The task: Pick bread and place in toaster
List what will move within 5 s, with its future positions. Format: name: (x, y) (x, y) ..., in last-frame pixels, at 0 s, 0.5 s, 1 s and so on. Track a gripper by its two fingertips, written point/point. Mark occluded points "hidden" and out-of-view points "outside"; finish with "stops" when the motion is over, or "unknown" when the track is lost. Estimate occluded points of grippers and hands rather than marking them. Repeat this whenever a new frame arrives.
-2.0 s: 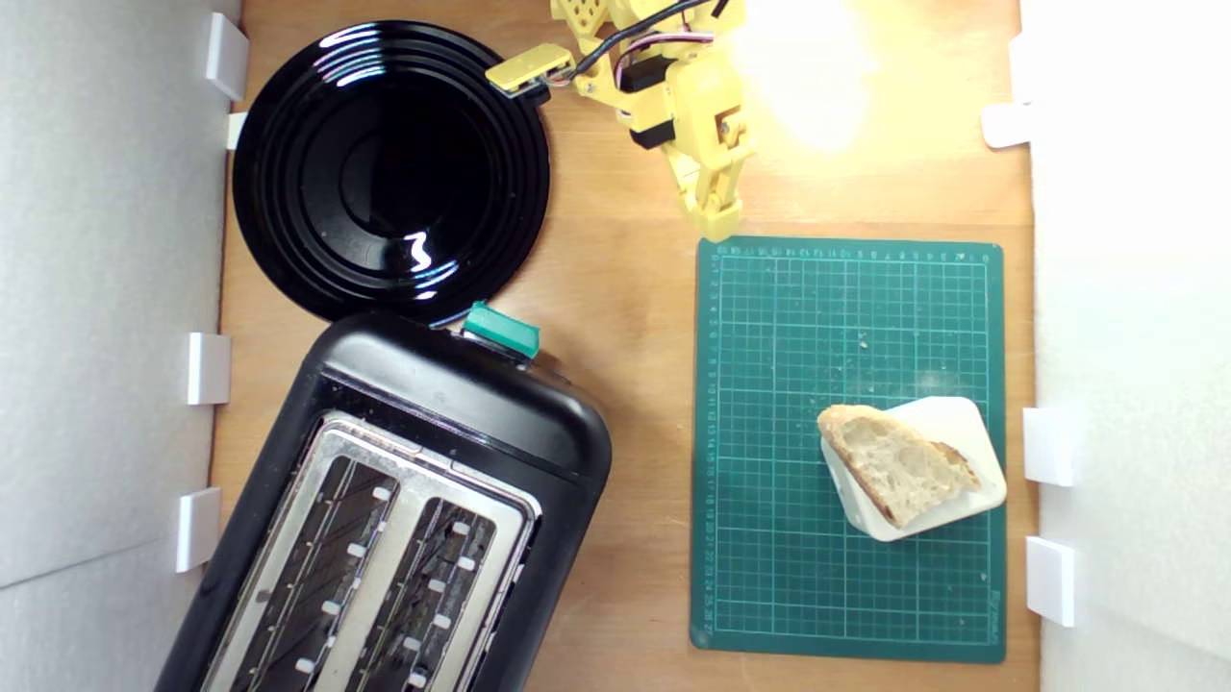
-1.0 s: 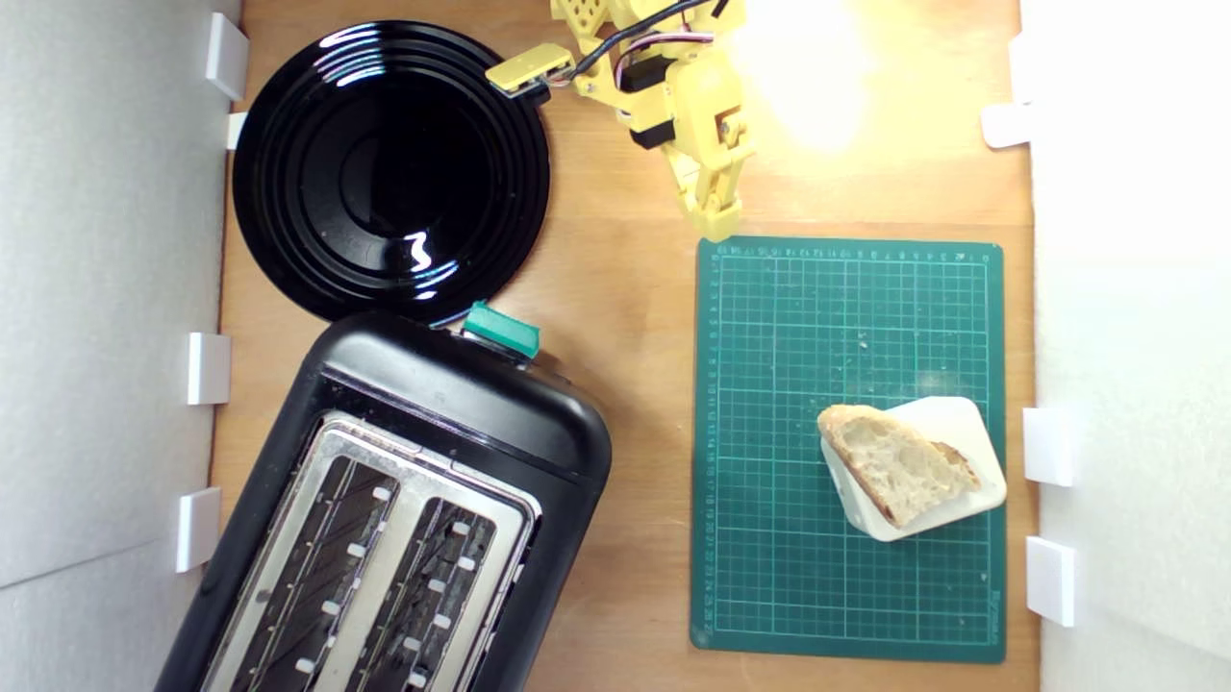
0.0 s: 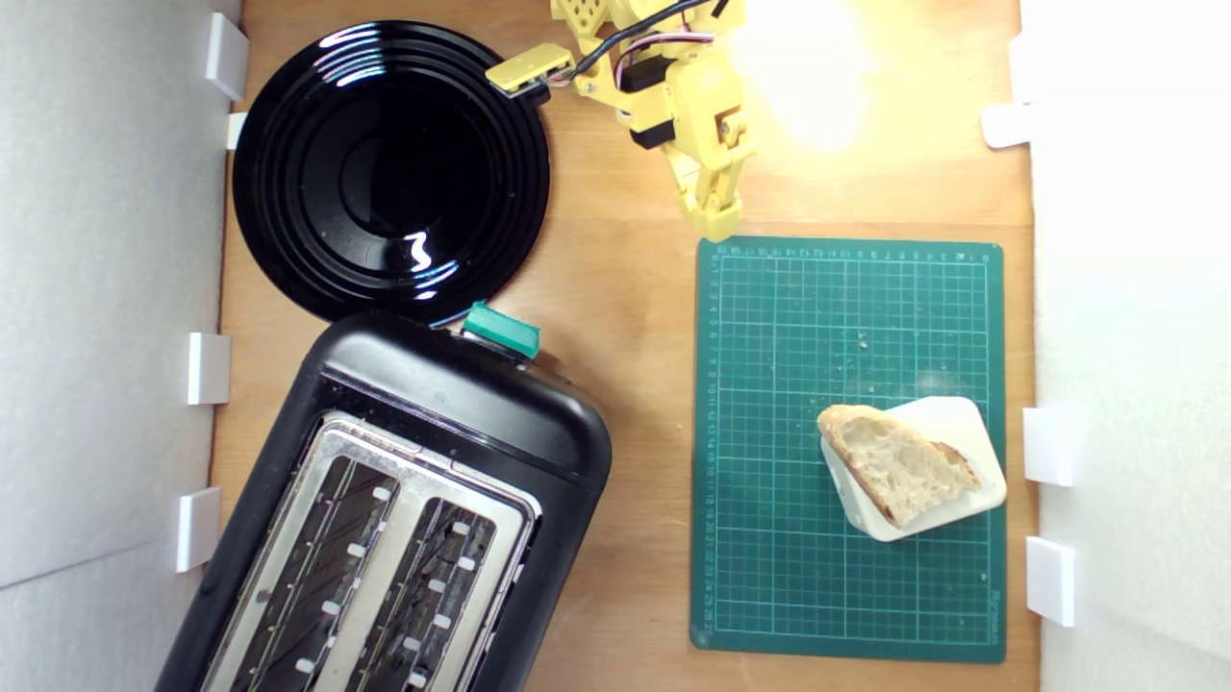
yellow robot gripper: (714, 231)/(721, 236) (712, 229)/(720, 235) (711, 229)/(719, 235) (728, 259)/(737, 266) (744, 283)/(754, 290) (750, 294)/(775, 308) (760, 309)/(785, 327) (772, 322)/(808, 347) (780, 339)/(832, 372) (795, 373)/(846, 411) (809, 398)/(861, 436)

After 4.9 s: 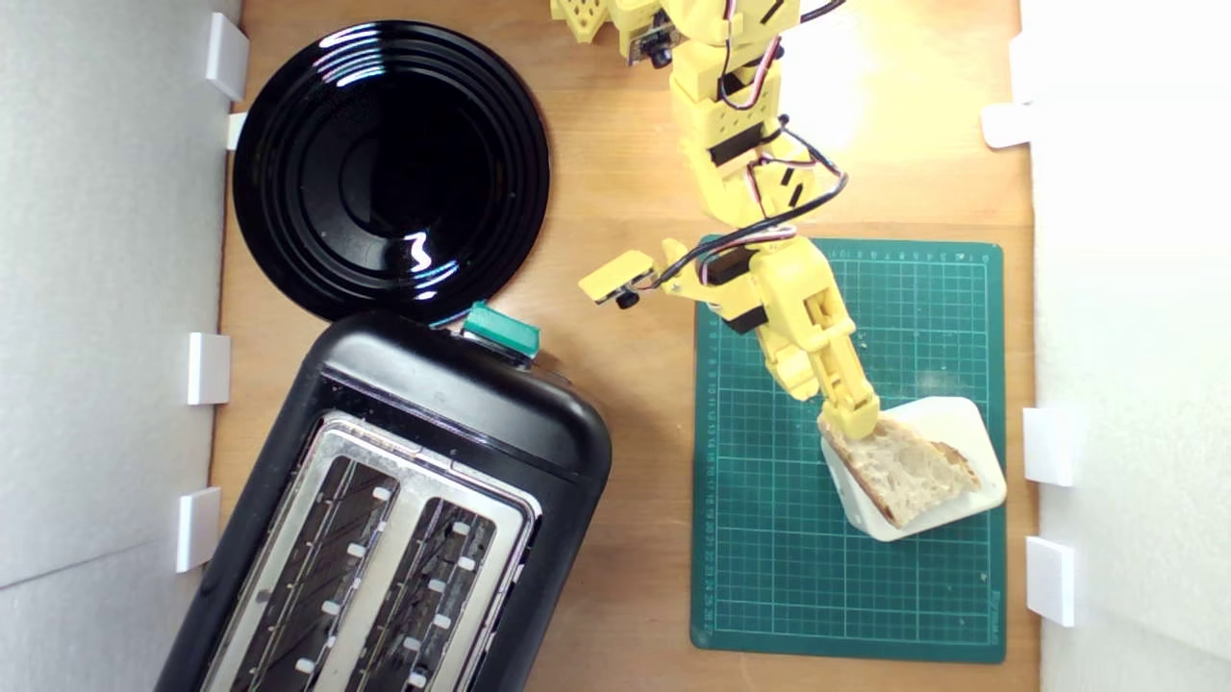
slice of bread: (894, 463) (894, 463) (894, 463) (894, 463) (904, 466) (920, 471) (956, 489) (955, 484) (896, 461) (730, 423) (560, 401)
yellow robot gripper: (806, 396)/(858, 434) (820, 407)/(872, 444) (832, 416)/(887, 449) (836, 417)/(886, 448) (841, 425)/(873, 443) (850, 429)/(880, 446) (864, 441)/(909, 456) (839, 414)/(900, 420) (769, 368)/(842, 364) (635, 328)/(712, 333) (500, 302)/(574, 324)

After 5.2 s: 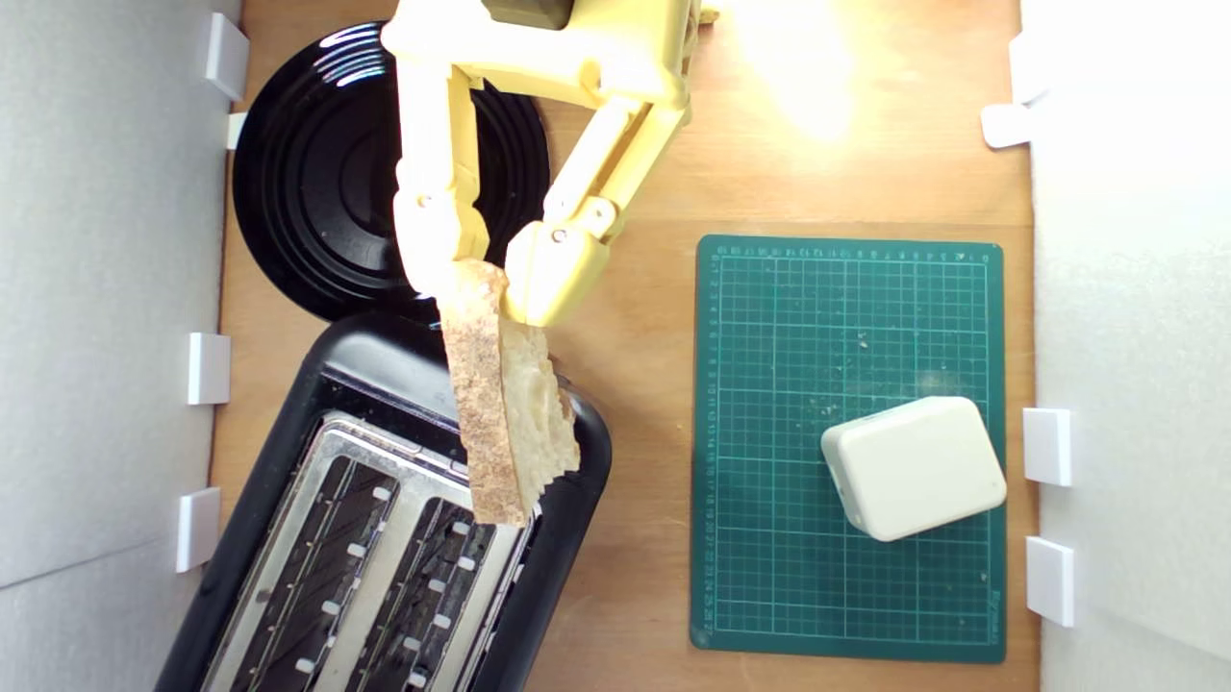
slice of bread: (504, 396) (400, 411) (358, 422) (328, 439) (294, 434) (300, 448) (302, 459) (297, 491) (312, 505) (325, 525) (324, 548)
yellow robot gripper: (452, 292)/(523, 319) (363, 306)/(432, 349) (324, 321)/(393, 367) (295, 343)/(365, 391) (262, 346)/(325, 396) (267, 367)/(329, 415) (269, 386)/(331, 432) (263, 412)/(328, 458) (280, 436)/(343, 481) (293, 467)/(352, 507) (289, 496)/(349, 538)

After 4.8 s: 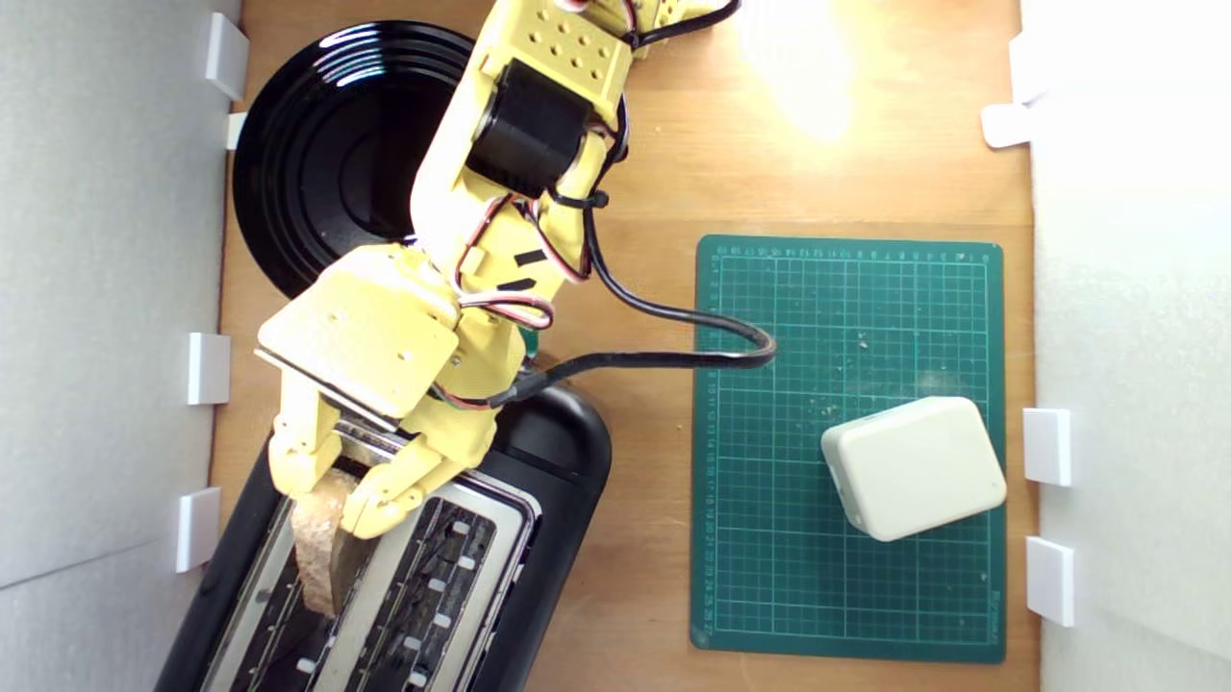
yellow robot gripper: (296, 490)/(354, 531) (279, 506)/(340, 550) (267, 498)/(360, 559) (419, 466)/(518, 506) (612, 417)/(712, 428) (834, 321)/(898, 323) (786, 267)/(807, 274) (706, 254)/(716, 261) (683, 246)/(692, 252) stops

